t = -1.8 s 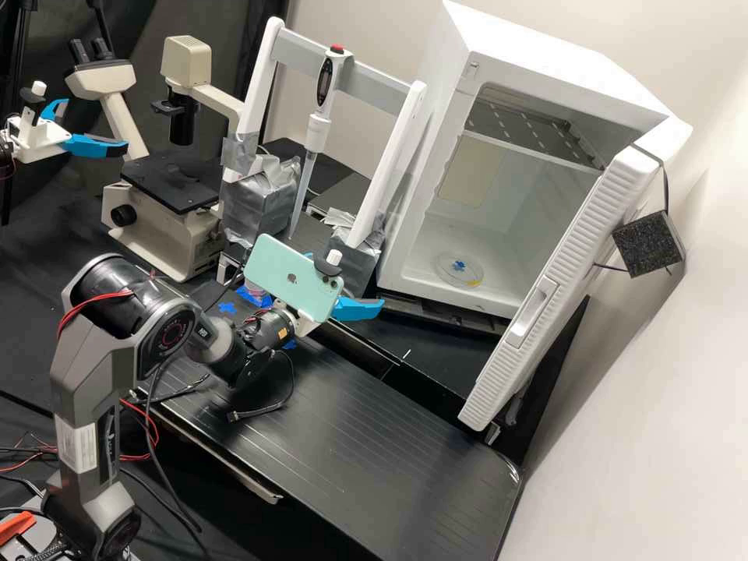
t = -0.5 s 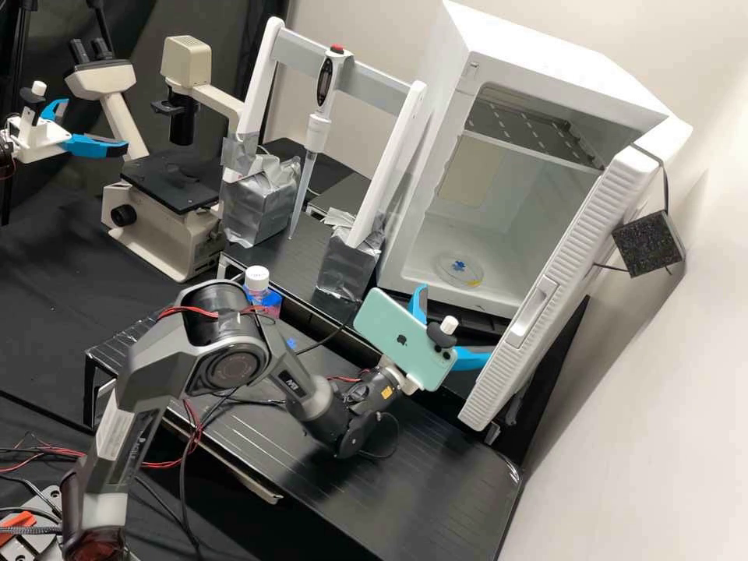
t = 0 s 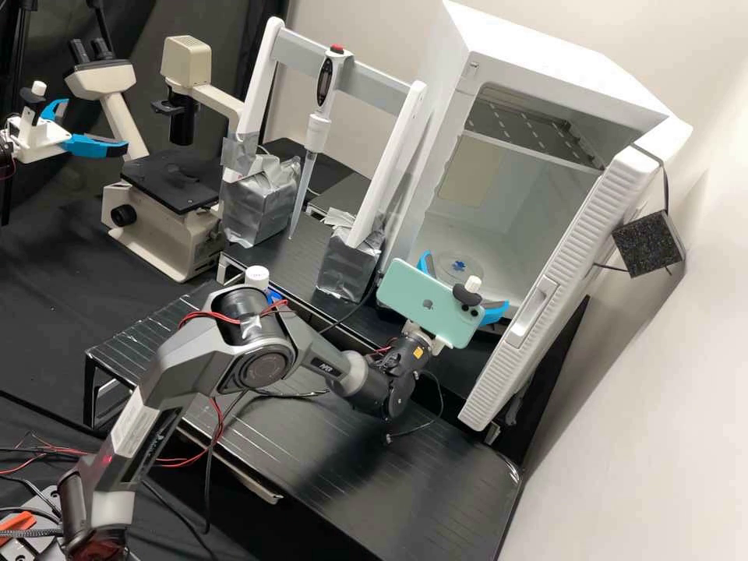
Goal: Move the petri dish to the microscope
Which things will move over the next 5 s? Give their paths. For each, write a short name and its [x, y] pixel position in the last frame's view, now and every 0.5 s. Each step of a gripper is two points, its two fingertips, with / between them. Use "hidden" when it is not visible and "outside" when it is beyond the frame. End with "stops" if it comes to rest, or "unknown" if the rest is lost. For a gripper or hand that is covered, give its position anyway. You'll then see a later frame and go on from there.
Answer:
robot's right gripper: [506, 306]/[428, 256] [513, 287]/[436, 244] [514, 285]/[436, 245] [511, 270]/[432, 237] [505, 287]/[429, 252] [494, 278]/[446, 256] [494, 277]/[445, 255] [493, 276]/[444, 256] [493, 276]/[444, 256] [493, 274]/[444, 253] [496, 256]/[445, 236]

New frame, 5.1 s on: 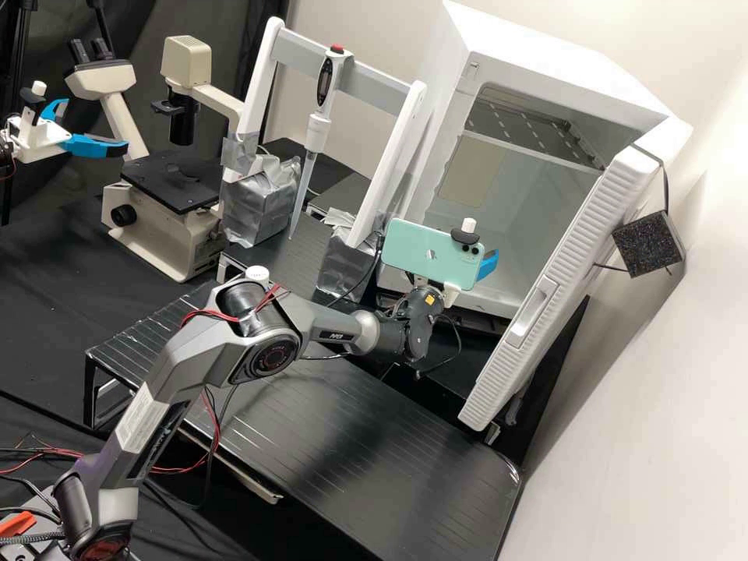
clear petri dish: hidden hidden [425, 303] [387, 293] [246, 195] [191, 152] [177, 139] hidden hidden hidden hidden
robot's right gripper: [496, 252]/[444, 232] [489, 294]/[438, 271] [470, 320]/[414, 290] [424, 299]/[365, 273] [278, 179]/[205, 175] [212, 137]/[136, 140] [215, 125]/[144, 127] [206, 137]/[142, 133] [186, 140]/[125, 142] [188, 145]/[130, 145] [191, 159]/[135, 157]

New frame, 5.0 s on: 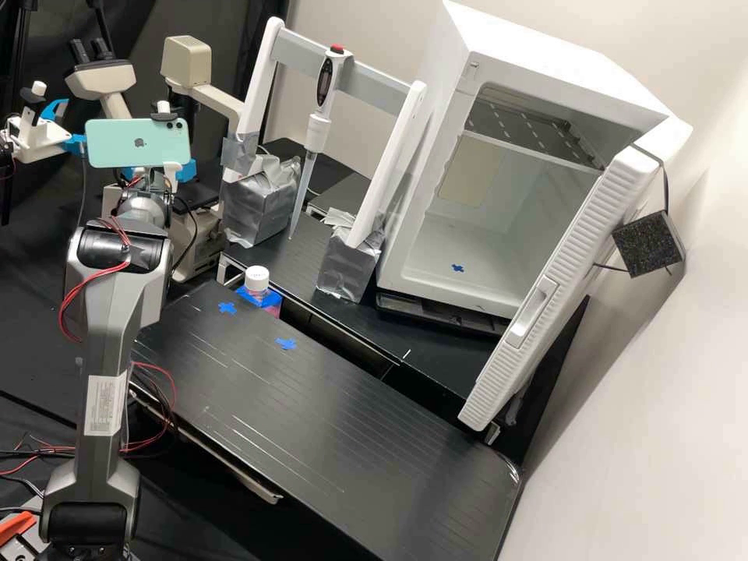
robot's right gripper: [191, 159]/[135, 157] [195, 161]/[141, 157] [206, 162]/[153, 158] [202, 159]/[149, 156] [191, 156]/[138, 153] [207, 158]/[124, 154] [206, 160]/[122, 156] [195, 169]/[106, 165] [214, 190]/[115, 182] [278, 254]/[180, 221] [353, 282]/[276, 211]

